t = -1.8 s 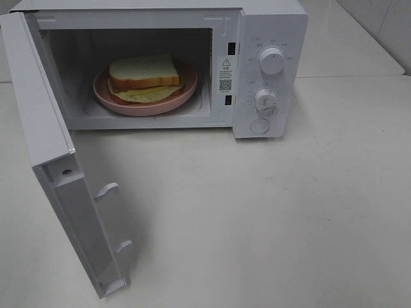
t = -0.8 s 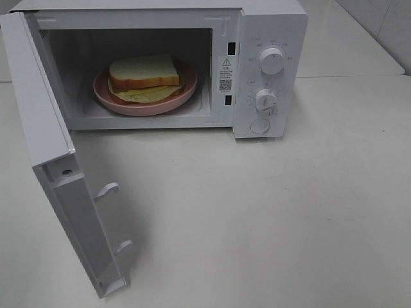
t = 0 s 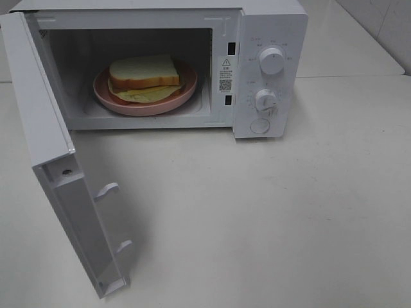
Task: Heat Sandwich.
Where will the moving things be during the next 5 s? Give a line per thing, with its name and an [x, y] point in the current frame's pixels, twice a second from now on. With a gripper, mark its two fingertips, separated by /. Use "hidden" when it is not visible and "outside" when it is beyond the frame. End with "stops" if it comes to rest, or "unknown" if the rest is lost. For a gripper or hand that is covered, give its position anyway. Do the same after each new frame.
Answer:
white microwave door: [61, 146] [61, 146] [61, 146] [61, 146] [61, 146] [63, 146] [66, 144] [77, 136] [100, 118] [123, 100] [130, 87]
left gripper: outside outside outside outside outside outside outside [42, 105]/[46, 109] [71, 95]/[75, 98] [100, 84]/[105, 86] [127, 72]/[133, 73]

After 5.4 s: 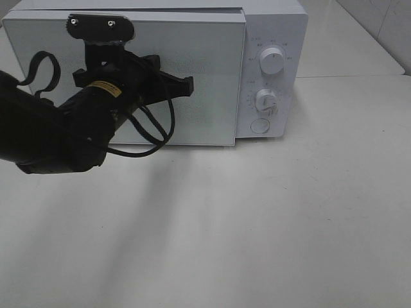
left gripper: [152, 62]/[157, 62] [176, 64]/[181, 64] [185, 65]/[191, 66] [180, 75]/[186, 76] [168, 99]/[173, 100] [136, 122]/[141, 124] [75, 144]/[80, 148] [14, 166]/[19, 171] outside outside outside

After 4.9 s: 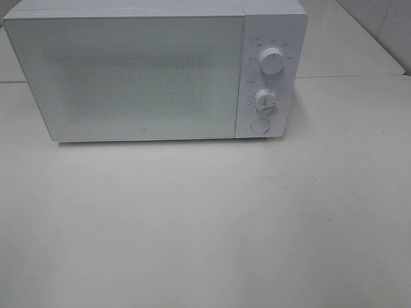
right gripper: outside outside outside outside outside outside outside outside outside [381, 87]/[385, 81] [341, 90]/[345, 85]

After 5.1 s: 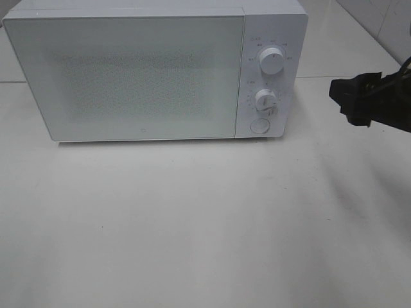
right gripper: [331, 90]/[335, 85] [310, 96]/[322, 92] [288, 101]/[308, 99] [266, 107]/[294, 106] [246, 104]/[284, 103] [250, 103]/[281, 102] [254, 101]/[277, 101] [254, 101]/[276, 101] [255, 100]/[275, 102] [257, 95]/[273, 106] [262, 92]/[269, 110]

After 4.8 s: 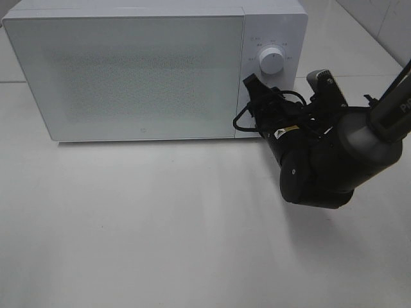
right gripper: [260, 92]/[271, 109] [264, 91]/[267, 110] [268, 90]/[263, 111] [268, 90]/[263, 111] [267, 87]/[263, 115] [267, 83]/[260, 128] [260, 86]/[256, 140] [240, 112]/[248, 136] [218, 151]/[232, 123] [267, 158]/[279, 129] [309, 189]/[324, 154]

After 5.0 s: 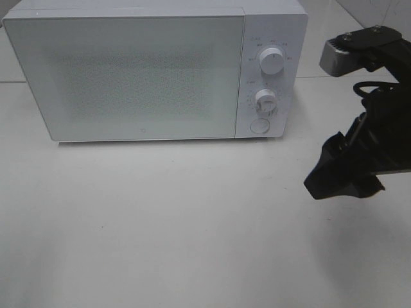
right gripper: [309, 189]/[324, 154] [383, 189]/[395, 175] outside outside outside outside outside outside outside [380, 85]/[387, 76] [353, 98]/[360, 89]

